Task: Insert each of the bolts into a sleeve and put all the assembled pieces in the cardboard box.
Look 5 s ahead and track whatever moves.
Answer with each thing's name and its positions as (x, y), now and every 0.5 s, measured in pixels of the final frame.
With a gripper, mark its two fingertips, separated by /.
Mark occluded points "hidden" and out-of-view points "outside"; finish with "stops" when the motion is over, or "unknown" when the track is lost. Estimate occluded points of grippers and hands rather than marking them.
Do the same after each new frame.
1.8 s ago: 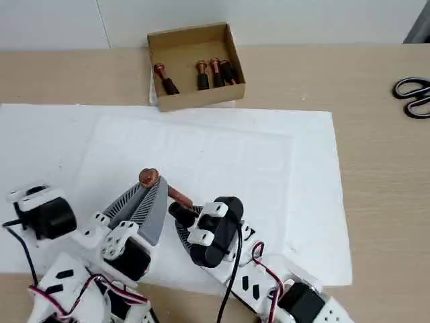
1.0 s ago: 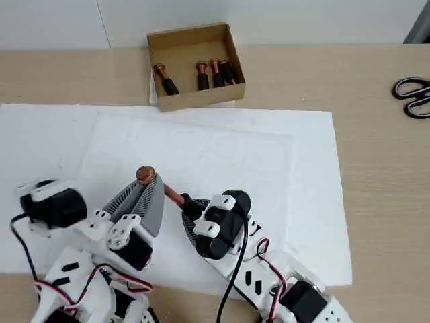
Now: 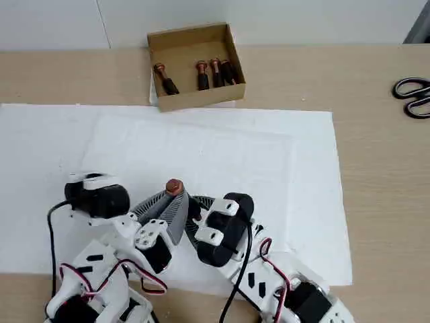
copper bolt: (185, 203) (187, 203) (183, 201) (185, 209) (211, 188) (223, 154) (226, 111) (225, 76) hidden hidden hidden
black sleeve: (191, 208) (191, 208) (186, 204) (189, 213) (213, 191) hidden hidden hidden hidden hidden hidden
left gripper: (170, 189)/(183, 188) (172, 189)/(186, 190) (167, 188)/(210, 195) (160, 171)/(198, 180) (135, 139)/(170, 137) (125, 115)/(157, 109) (125, 95)/(154, 91) (125, 79)/(151, 76) (129, 78)/(152, 75) (128, 77)/(151, 75) (137, 73)/(158, 67)
right gripper: (183, 211)/(194, 196) (183, 211)/(193, 196) (181, 210)/(192, 196) (181, 215)/(194, 199) (205, 196)/(219, 184) (217, 162)/(231, 153) (219, 118)/(233, 111) (219, 82)/(233, 77) (187, 79)/(202, 73) (186, 85)/(202, 78) (199, 80)/(217, 74)

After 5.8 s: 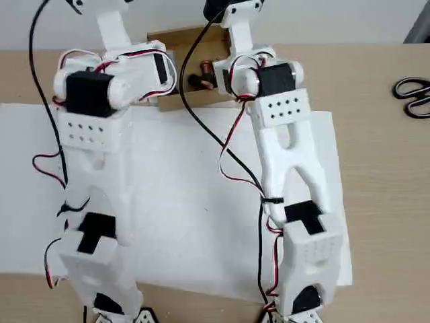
left gripper: (151, 65)/(169, 55) (149, 96)/(164, 88) (117, 132)/(128, 128) (94, 167)/(101, 166) (100, 184)/(105, 184) (112, 180)/(118, 180) (122, 186)/(128, 185) stops
right gripper: (219, 72)/(240, 68) (234, 89)/(256, 87) (253, 129)/(271, 127) (275, 175)/(285, 172) (282, 193)/(289, 190) (273, 192)/(280, 189) (269, 195)/(275, 192) stops

